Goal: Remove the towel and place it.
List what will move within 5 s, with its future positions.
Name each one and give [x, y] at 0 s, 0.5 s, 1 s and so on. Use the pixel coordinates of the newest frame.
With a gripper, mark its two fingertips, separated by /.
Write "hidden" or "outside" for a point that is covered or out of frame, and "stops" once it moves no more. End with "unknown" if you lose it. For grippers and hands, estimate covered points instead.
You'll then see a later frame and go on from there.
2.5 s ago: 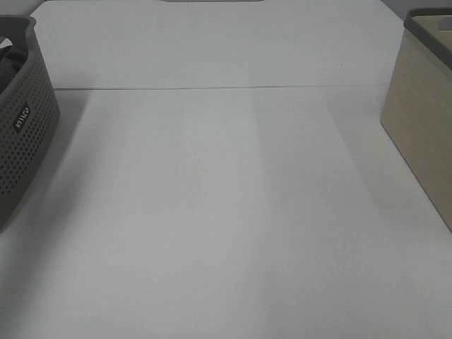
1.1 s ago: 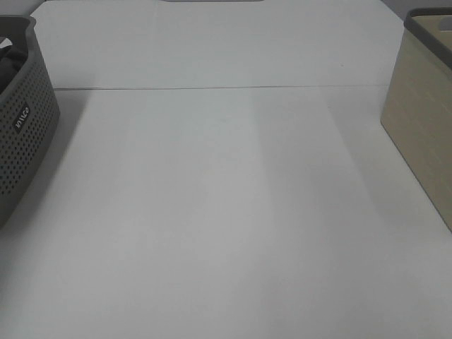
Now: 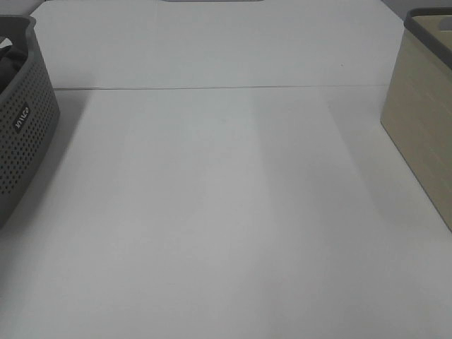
dark grey towel: [8, 68] [8, 69] [7, 72] [7, 57] [17, 43] [79, 55] [141, 67] [151, 70] [149, 78] [147, 86] [145, 93]
right gripper: outside outside outside outside [443, 172]/[444, 163] [391, 137]/[392, 128] [339, 102]/[340, 93] [223, 100]/[224, 91] [217, 113]/[218, 103] [218, 126]/[219, 116] [219, 140]/[220, 129]

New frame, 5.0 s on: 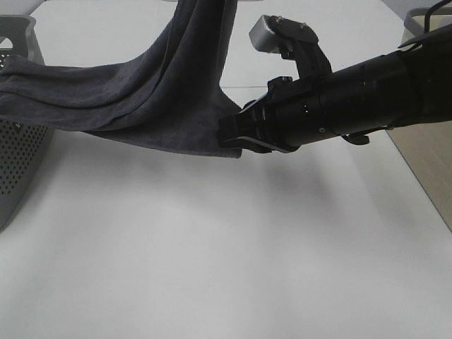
dark grey towel: [145, 93] [179, 104] [250, 112] [307, 80] [262, 51] [205, 55] [228, 53] [226, 48] [226, 41] [220, 37] [221, 39]
right gripper: [219, 140]/[220, 129] [287, 130]/[283, 123] [347, 57]/[343, 52] outside outside outside outside outside outside outside outside

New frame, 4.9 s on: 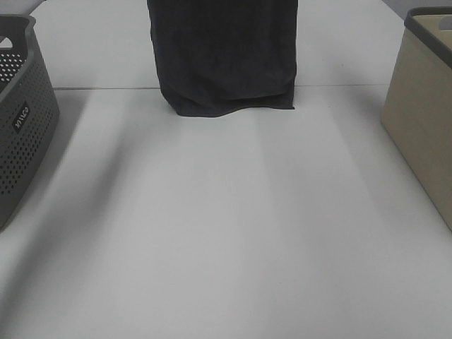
dark grey towel: [223, 39] [206, 39] [225, 44] [223, 39] [208, 36] [207, 36] [207, 37] [209, 39] [208, 50] [199, 53] [188, 66]

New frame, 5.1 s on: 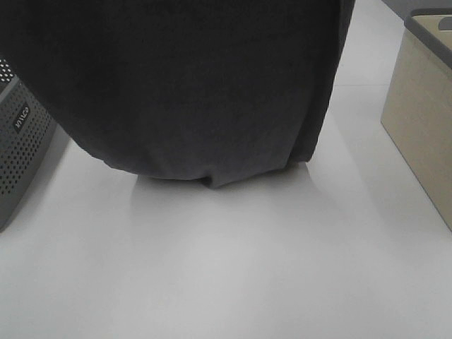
dark grey towel: [185, 71] [191, 85] [195, 101] [199, 117] [203, 133] [210, 105] [209, 75] [195, 43] [195, 31] [202, 42] [202, 62]
right gripper: outside outside outside outside [441, 20]/[435, 16] outside outside outside outside outside [364, 4]/[358, 3]

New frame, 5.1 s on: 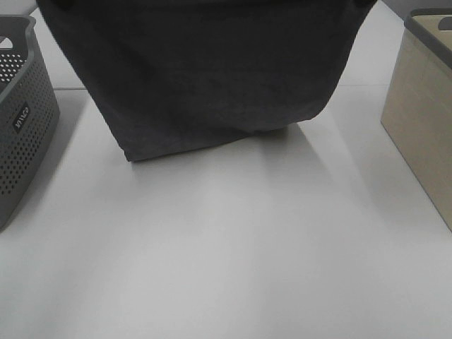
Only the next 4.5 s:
dark grey towel: [202, 68] [205, 115] [209, 165] [210, 234] [207, 246] stops
left gripper: [62, 7]/[68, 7] [31, 90]/[37, 87] [4, 161]/[10, 155] outside outside [44, 338]/[51, 338] [51, 332]/[71, 333] [61, 321]/[101, 324] [72, 311]/[131, 315] [71, 177]/[130, 181]
right gripper: [364, 4]/[358, 3] [385, 71]/[379, 67] [408, 144]/[400, 137] [432, 254]/[425, 247] [420, 321]/[412, 314] [399, 338]/[392, 336] [397, 328]/[380, 328] [405, 313]/[372, 312] [412, 297]/[364, 295] [401, 183]/[347, 182]

